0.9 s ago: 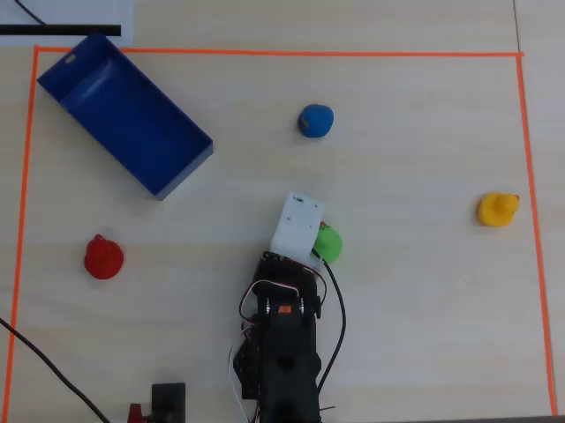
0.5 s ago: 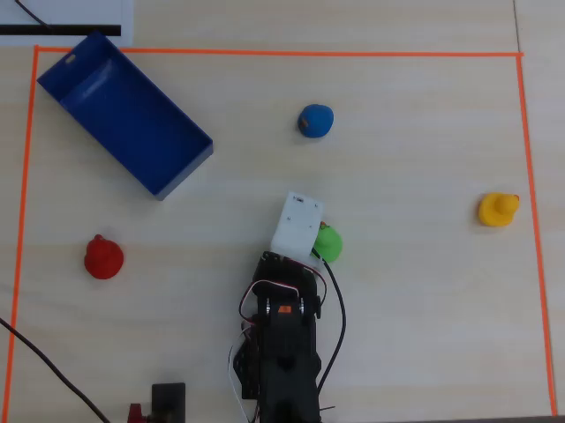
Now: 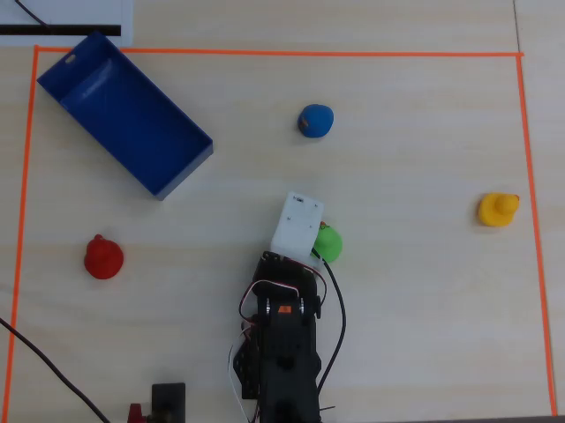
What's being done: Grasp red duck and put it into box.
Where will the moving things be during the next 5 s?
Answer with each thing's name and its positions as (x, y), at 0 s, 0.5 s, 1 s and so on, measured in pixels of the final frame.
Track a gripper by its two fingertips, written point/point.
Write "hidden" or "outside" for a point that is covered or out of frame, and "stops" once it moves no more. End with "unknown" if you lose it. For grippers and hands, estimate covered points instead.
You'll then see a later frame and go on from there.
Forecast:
red duck: (104, 257) (104, 257) (104, 257) (104, 257) (104, 257) (104, 257) (104, 257) hidden hidden hidden (124, 126)
gripper: (282, 261)/(281, 260) (282, 261)/(281, 260) (282, 261)/(281, 260) (286, 261)/(280, 259) (300, 260)/(300, 260) (252, 229)/(243, 225) (150, 254)/(91, 248) (122, 248)/(67, 246) (134, 258)/(86, 254) (122, 219)/(113, 217) (133, 128)/(125, 124)

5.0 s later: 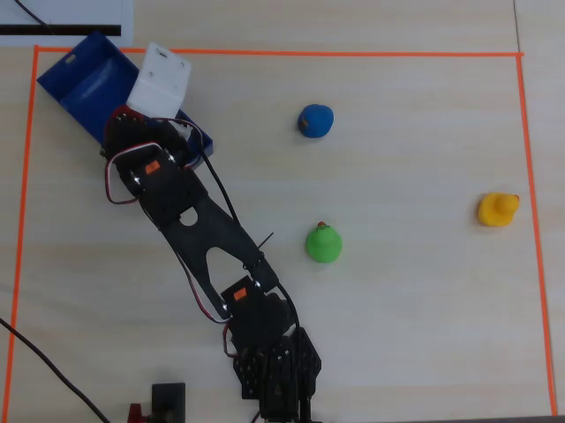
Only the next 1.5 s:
red duck: (124, 126) (133, 123) (143, 121) (153, 120)
gripper: (133, 128)/(125, 124) (133, 129)/(104, 112) (207, 151)/(207, 151) (265, 241)/(265, 241)

